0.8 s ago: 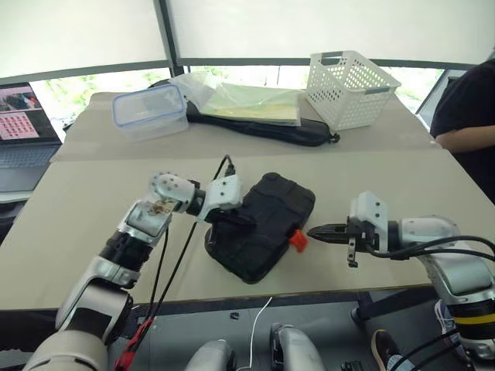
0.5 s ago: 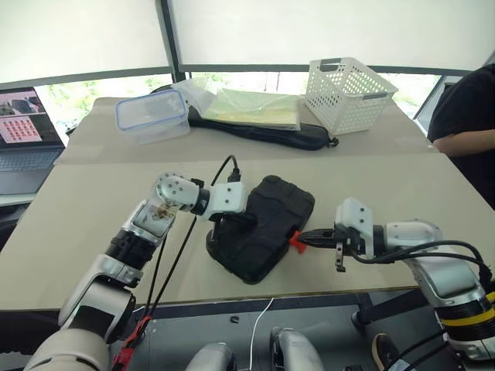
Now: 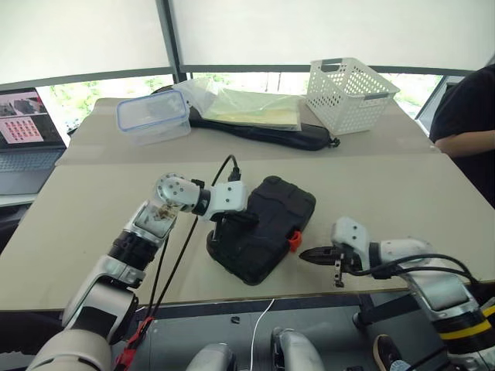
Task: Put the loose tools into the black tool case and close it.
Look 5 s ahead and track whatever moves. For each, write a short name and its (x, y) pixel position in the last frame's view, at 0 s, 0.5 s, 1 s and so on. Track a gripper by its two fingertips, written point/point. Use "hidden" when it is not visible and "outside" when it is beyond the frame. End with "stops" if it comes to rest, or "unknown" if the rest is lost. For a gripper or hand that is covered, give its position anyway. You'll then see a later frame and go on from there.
left gripper: (259, 219)/(258, 223) (261, 218)/(260, 222) (259, 218)/(258, 222) (259, 217)/(258, 221) (260, 216)/(259, 220) (262, 216)/(261, 220) (261, 213)/(261, 217) (260, 211)/(259, 215) (277, 227)/(275, 231) (262, 225)/(261, 233) (190, 211)/(194, 239)
right gripper: (300, 254)/(299, 257) (295, 233)/(295, 237) (312, 233)/(311, 236) (311, 237)/(311, 239) (310, 230)/(309, 233) (299, 250)/(299, 253) (295, 244)/(295, 248) (296, 240)/(296, 244) (300, 238)/(300, 241) (302, 229)/(302, 237) (341, 226)/(339, 256)

